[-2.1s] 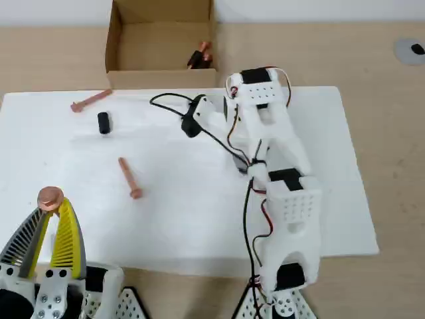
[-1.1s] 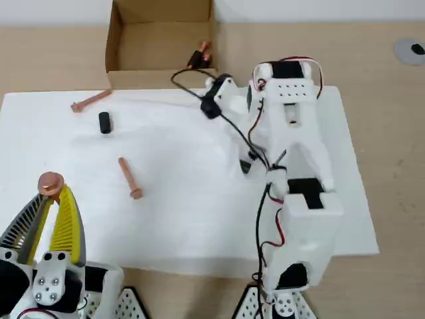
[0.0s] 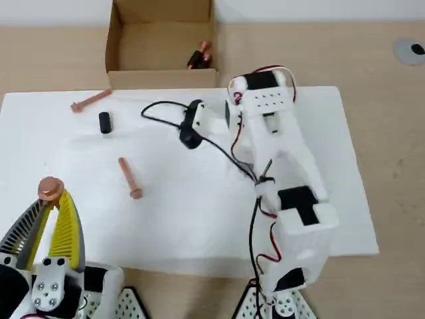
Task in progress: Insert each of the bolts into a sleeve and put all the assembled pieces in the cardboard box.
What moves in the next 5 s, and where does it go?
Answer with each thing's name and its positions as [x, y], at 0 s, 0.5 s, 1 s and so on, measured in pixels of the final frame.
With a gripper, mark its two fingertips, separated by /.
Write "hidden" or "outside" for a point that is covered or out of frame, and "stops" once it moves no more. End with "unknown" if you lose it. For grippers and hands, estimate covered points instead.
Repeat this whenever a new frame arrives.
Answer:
copper bolt: [52, 193] [52, 193] [53, 195] [51, 198] [49, 200] [48, 201] [48, 201] [48, 202] [43, 206] [46, 209] [45, 211]
left gripper: [44, 198]/[64, 190] [44, 199]/[64, 191] [45, 200]/[65, 192] [43, 203]/[63, 195] [41, 204]/[61, 197] [40, 206]/[59, 198] [40, 206]/[60, 198] [40, 206]/[60, 198] [36, 210]/[56, 202] [38, 213]/[58, 205] [37, 216]/[56, 207]
right gripper: [248, 172]/[264, 163] [242, 174]/[259, 166] [240, 173]/[255, 164] [239, 166]/[252, 159] [233, 169]/[245, 162] [223, 184]/[235, 177] [221, 200]/[232, 194] [227, 203]/[238, 196] [228, 205]/[240, 199] [228, 211]/[240, 204] [228, 210]/[239, 204]

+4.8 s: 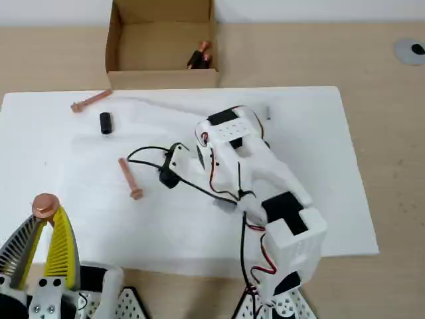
copper bolt: [47, 210] [40, 214] [36, 215] [35, 205] [33, 201] [17, 181] [18, 146] [36, 110] [95, 107] [118, 141] [124, 143]
left gripper: [39, 214]/[59, 206] [32, 219]/[51, 210] [28, 220]/[48, 210] [26, 210]/[46, 201] [24, 206]/[45, 197] [10, 184]/[29, 177] [13, 147]/[29, 141] [32, 109]/[47, 104] [88, 106]/[103, 102] [110, 138]/[126, 135] [112, 139]/[128, 135]
right gripper: [228, 211]/[240, 204] [227, 210]/[238, 203] [245, 154]/[257, 148] [280, 109]/[293, 105] [290, 88]/[302, 85] [222, 93]/[234, 86] [180, 101]/[192, 92] [183, 107]/[195, 99] [159, 142]/[171, 133] [152, 152]/[164, 143] [152, 152]/[164, 143]

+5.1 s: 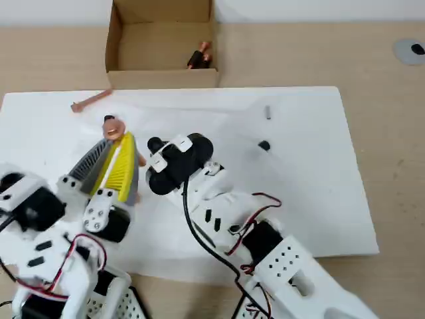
copper bolt: [125, 142] [127, 134] [130, 129] [131, 128] [133, 126] [136, 128] [135, 131] [132, 131] [128, 127] [127, 126] [135, 131]
left gripper: [112, 137]/[128, 132] [113, 129]/[129, 124] [116, 123]/[132, 117] [116, 122]/[132, 116] [118, 119]/[134, 114] [121, 122]/[137, 117] [120, 125]/[136, 120] [117, 126]/[133, 120] [112, 123]/[128, 116] [111, 121]/[127, 114] [120, 125]/[136, 120]
right gripper: [152, 152]/[164, 143] [152, 152]/[164, 142] [151, 149]/[163, 139] [150, 147]/[162, 137] [150, 148]/[162, 139] [147, 153]/[159, 144] stops

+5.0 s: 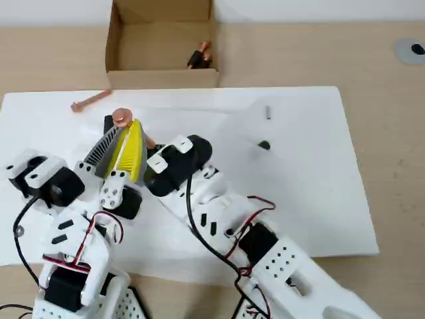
copper bolt: [135, 131] [132, 130] [136, 132] [144, 138] [155, 130] [171, 13] hidden hidden [161, 45] [158, 27] [157, 25]
black sleeve: [151, 150] [146, 145] [146, 145] [146, 142] [156, 132] hidden hidden hidden [167, 44] [162, 25] [161, 24]
left gripper: [120, 125]/[136, 120] [117, 123]/[134, 119] [122, 125]/[145, 123] [119, 137]/[148, 139] [62, 138]/[96, 136] [23, 154]/[58, 149] [33, 158]/[65, 142] [41, 158]/[68, 138] [32, 145]/[55, 120] [35, 153]/[54, 134] [62, 129]/[77, 112]
right gripper: [145, 154]/[157, 146] [142, 153]/[154, 145] [142, 153]/[154, 144] [142, 149]/[155, 140] [149, 136]/[163, 125] [165, 22]/[179, 16] [185, 9]/[199, 5] [187, 33]/[200, 29] [185, 35]/[215, 23] [187, 32]/[217, 21] [225, 57]/[253, 50]

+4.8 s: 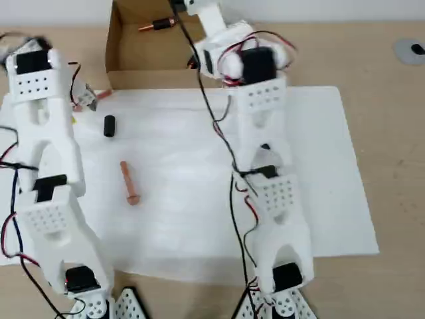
left gripper: [57, 132]/[76, 116] [68, 124]/[80, 106] [76, 120]/[80, 98] [78, 116]/[77, 96] [78, 114]/[75, 95] [78, 110]/[75, 96] [78, 107]/[74, 97] [78, 106]/[74, 98] [82, 112]/[78, 103] [83, 113]/[80, 104] [84, 114]/[82, 105]
right gripper: [201, 43]/[230, 35] [262, 78]/[288, 72] [261, 116]/[287, 111] [258, 122]/[284, 117] [258, 122]/[284, 117] [257, 124]/[283, 119] [256, 126]/[282, 121] [256, 126]/[282, 121] [255, 128]/[281, 122] stops

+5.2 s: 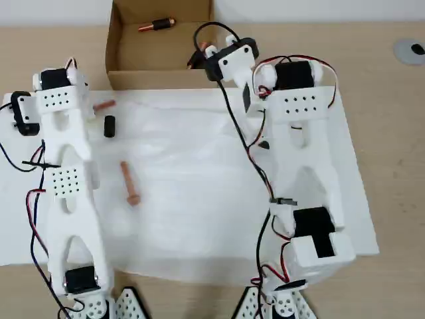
copper bolt: [95, 108] [95, 108] [74, 56] [81, 110] [90, 141] [89, 139] [86, 144] [84, 149] [86, 151] [90, 152] [93, 153]
left gripper: [85, 115]/[82, 106] [84, 114]/[82, 105] [59, 56]/[64, 47] [70, 102]/[80, 96] [82, 133]/[95, 131] [81, 132]/[96, 131] [78, 133]/[93, 131] [76, 135]/[92, 133] [78, 137]/[94, 135] [82, 138]/[98, 136] [86, 139]/[101, 137]
right gripper: [253, 130]/[279, 124] [253, 130]/[279, 124] [253, 130]/[279, 124] [267, 138]/[292, 134] [275, 134]/[300, 134] [271, 121]/[297, 123] [271, 124]/[297, 127] [263, 125]/[289, 127] [250, 124]/[276, 124] [259, 131]/[285, 132] [268, 137]/[294, 140]

